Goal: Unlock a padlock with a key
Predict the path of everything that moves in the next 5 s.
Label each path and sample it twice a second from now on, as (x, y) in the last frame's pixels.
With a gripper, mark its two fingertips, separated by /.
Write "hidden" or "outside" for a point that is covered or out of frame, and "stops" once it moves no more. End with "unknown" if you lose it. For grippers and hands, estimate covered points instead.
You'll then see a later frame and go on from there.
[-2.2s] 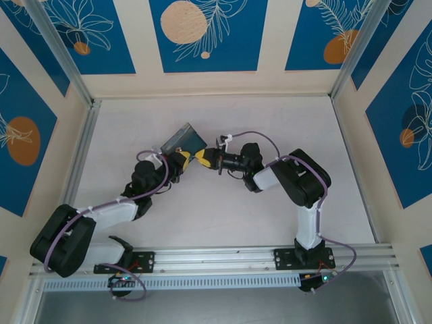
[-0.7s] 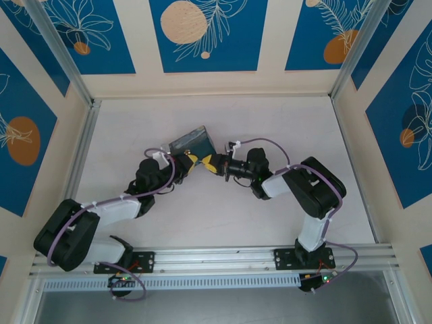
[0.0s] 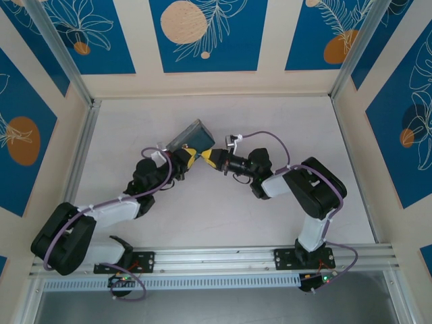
blue painted tin box: (190, 142) (190, 137) (193, 136) (197, 157) (201, 170) (200, 169) (200, 169) (199, 168) (197, 167) (196, 165) (194, 163)
small blue padlock: (194, 155) (194, 151) (197, 152) (199, 170) (201, 180) (200, 180) (200, 180) (199, 180) (198, 179) (197, 177) (195, 176)
small silver key: (201, 155) (201, 151) (204, 152) (206, 171) (208, 183) (207, 183) (207, 182) (206, 182) (205, 181) (203, 179) (201, 178)
robot's left gripper: (193, 149)/(193, 149) (193, 146)/(193, 146) (195, 148)/(195, 147) (199, 169)/(199, 168) (199, 174)/(199, 174) (198, 174)/(198, 174) (198, 174)/(198, 173) (198, 173)/(198, 173) (196, 172)/(196, 172) stops
robot's right gripper: (204, 150)/(204, 150) (204, 145)/(204, 145) (206, 149)/(206, 149) (209, 172)/(209, 172) (211, 179)/(211, 179) (212, 179)/(212, 179) (212, 178)/(212, 178) (210, 178)/(210, 178) (208, 177)/(208, 177) (208, 174)/(208, 174) (204, 173)/(204, 173)

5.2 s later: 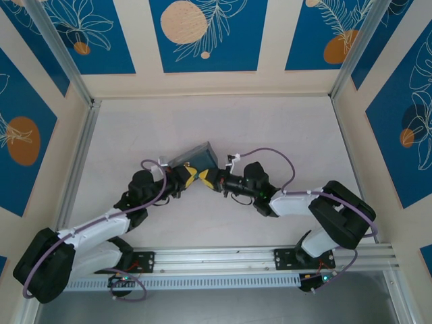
blue painted tin box: (193, 163) (190, 166) (188, 169) (188, 172) (196, 170) (198, 169) (199, 168) (200, 167) (200, 168) (200, 167) (194, 163)
small blue padlock: (194, 176) (195, 180) (195, 184) (197, 186) (204, 184) (206, 184) (206, 182) (208, 182) (208, 187) hidden (204, 180)
small silver key: (200, 177) (200, 182) (199, 187) (201, 191) (207, 190) hidden hidden hidden (213, 193) hidden (207, 190)
robot's left gripper: (193, 169)/(193, 169) (190, 171)/(190, 170) (191, 178)/(191, 178) (193, 183)/(193, 182) (201, 179)/(201, 179) (203, 178)/(204, 178) (203, 177)/(204, 177) (205, 177)/(205, 177) (201, 187)/(206, 184) (189, 187)/(201, 180) (179, 178)/(194, 169)
robot's right gripper: (203, 171)/(203, 171) (200, 171)/(200, 171) (199, 165)/(202, 173) (211, 170)/(221, 175) (212, 189)/(222, 184) (212, 187)/(222, 182) (212, 182)/(213, 181) (213, 182)/(222, 177) (217, 180)/(229, 180) (206, 181)/(218, 183) (201, 160)/(212, 163)

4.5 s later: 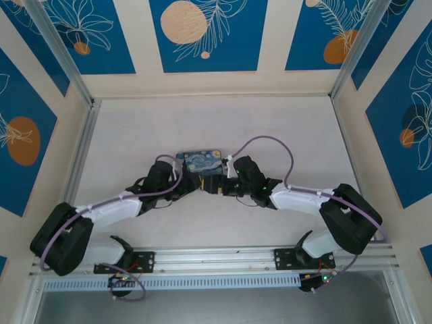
blue painted tin box: (200, 167) (194, 163) (194, 162) (194, 162) (194, 161) (195, 159) (195, 159) stops
small silver key: hidden (207, 190) (207, 190) (207, 190) (205, 188) (204, 187) (202, 185) (200, 185) (199, 185) stops
robot's left gripper: (187, 187)/(200, 180) (178, 177)/(194, 168) (173, 167)/(190, 157) (172, 166)/(189, 156) (174, 164)/(190, 154) (174, 163)/(190, 153) (161, 165)/(182, 158) (159, 167)/(180, 161) (159, 169)/(180, 163) stops
robot's right gripper: (205, 181)/(217, 183) (201, 160)/(212, 163) (213, 180)/(221, 182) (209, 181)/(214, 182) (205, 179)/(211, 180) (207, 178)/(207, 178) (211, 179)/(211, 179) (206, 177)/(209, 178) (202, 174)/(206, 176) stops

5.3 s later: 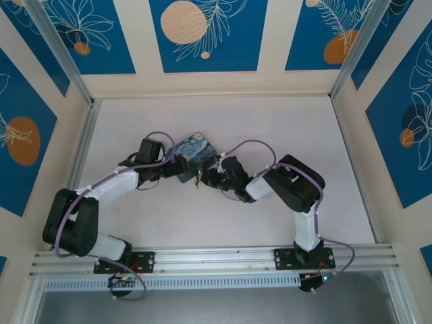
blue painted tin box: (192, 157) (195, 156) (198, 155) (198, 153) (201, 150) (206, 148) (209, 147) (203, 145) (195, 141) (186, 138) (182, 136)
small blue padlock: (199, 175) (202, 174) (204, 172) (207, 168) (213, 161) (220, 158) (223, 157) (218, 154) (210, 149) (201, 144) (220, 144)
small silver key: (197, 184) (198, 183) (200, 181) (204, 175) (211, 168) (219, 167) (223, 167) hidden hidden hidden (225, 154)
robot's left gripper: (161, 170)/(181, 164) (157, 170)/(179, 165) (161, 168)/(183, 163) (164, 167)/(185, 162) (166, 167)/(187, 162) (162, 178)/(184, 174) (161, 174)/(184, 170) (162, 174)/(185, 169) (163, 174)/(185, 170) (163, 170)/(185, 166) (159, 167)/(182, 162)
robot's right gripper: (204, 173)/(204, 173) (207, 172)/(207, 172) (210, 170)/(210, 170) (214, 165)/(214, 165) (224, 156)/(224, 156) (236, 157)/(236, 157) (232, 165)/(232, 165) (232, 151)/(232, 151) (240, 141)/(243, 147) (211, 138)/(213, 140) (214, 131)/(216, 134)

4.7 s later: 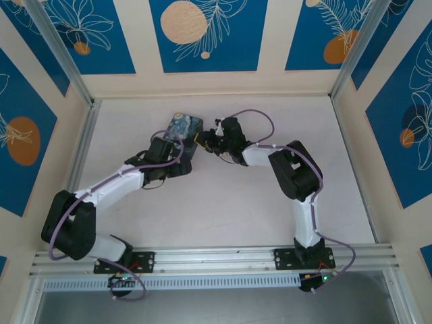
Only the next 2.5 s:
small blue padlock: (198, 142) (229, 145) (232, 147) (236, 148) stops
robot's left gripper: (161, 169)/(184, 165) (159, 167)/(182, 162) (159, 167)/(182, 162) (154, 164)/(178, 159) (117, 150)/(144, 148) (120, 160)/(144, 159)
robot's right gripper: (199, 136)/(200, 138) (217, 129)/(219, 132) (231, 142)/(233, 145) (255, 125)/(268, 138) (283, 141)/(305, 152) (284, 154)/(307, 159)

